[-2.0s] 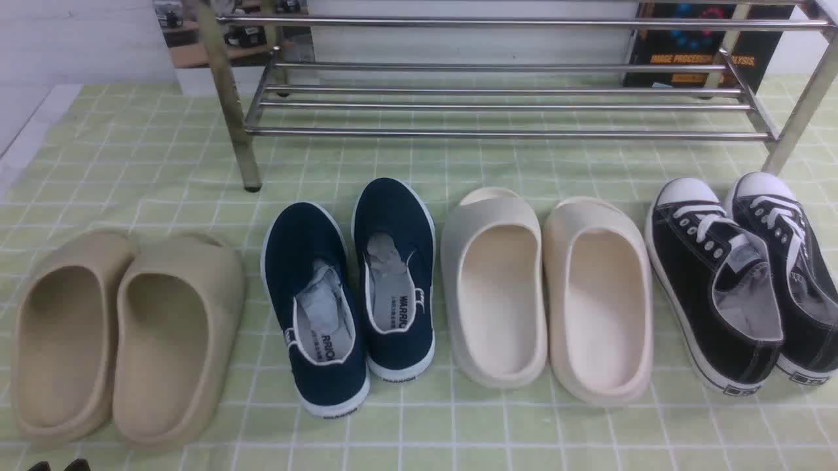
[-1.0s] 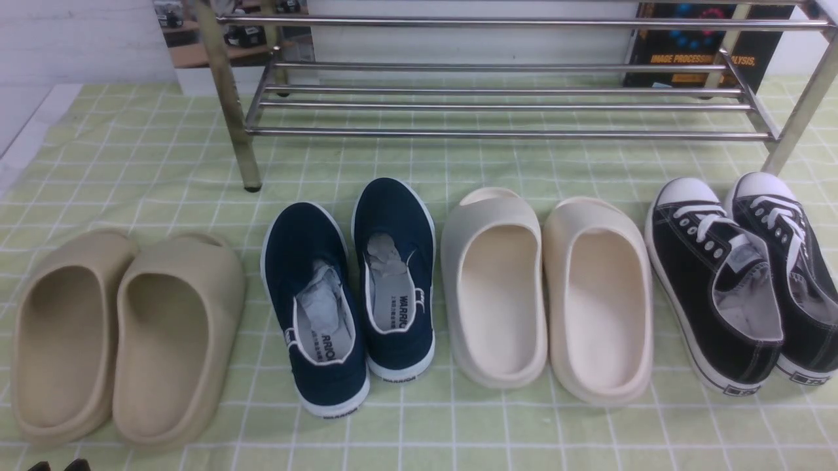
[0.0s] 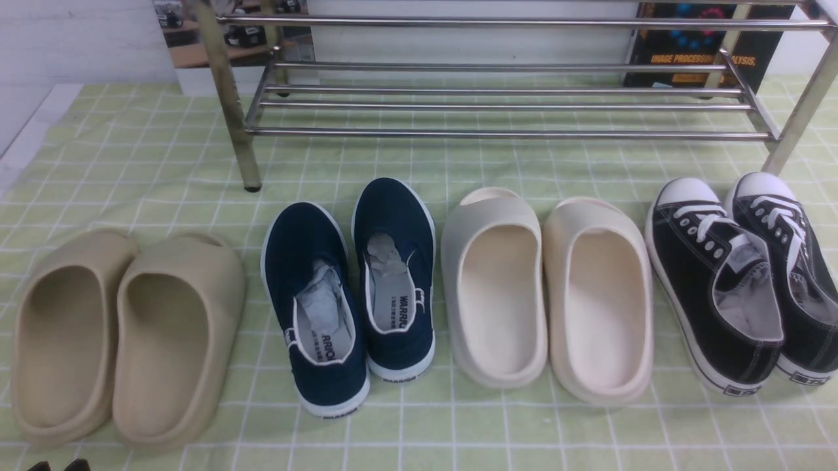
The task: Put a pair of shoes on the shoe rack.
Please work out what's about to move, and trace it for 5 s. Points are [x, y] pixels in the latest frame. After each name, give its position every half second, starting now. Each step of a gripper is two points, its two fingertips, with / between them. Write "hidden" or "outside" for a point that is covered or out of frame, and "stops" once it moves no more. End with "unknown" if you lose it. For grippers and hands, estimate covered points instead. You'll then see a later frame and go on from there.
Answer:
black canvas sneaker: [715, 285] [715, 285] [715, 285] [715, 285] [715, 285] [717, 274] [715, 220] [687, 170] [641, 121] [620, 99] [619, 99]
robot's right gripper: outside outside outside [827, 304]/outside [703, 313]/[763, 303] [702, 312]/[707, 312] [730, 239]/[737, 238] [666, 144]/[671, 143] [611, 101]/[616, 100] [593, 97]/[605, 93] [614, 29]/[673, 16]

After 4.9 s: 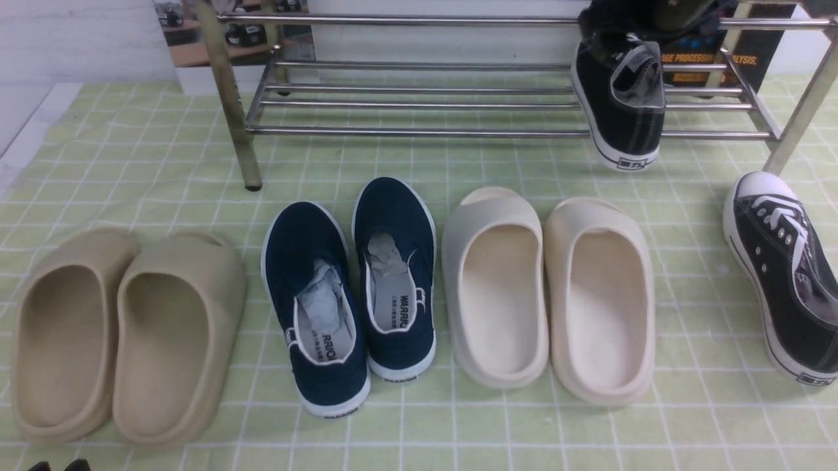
black canvas sneaker: [790, 279] [791, 279] [792, 279] [781, 256] [752, 199] [723, 143] [705, 108] stops
robot's right gripper: [593, 58]/[648, 46] [740, 171]/[805, 162] [755, 298]/[802, 297] [796, 282]/[800, 282] [762, 167]/[765, 166] [698, 128]/[701, 127] [672, 109]/[685, 106] [667, 81]/[712, 75] [734, 36]/[753, 33] outside outside

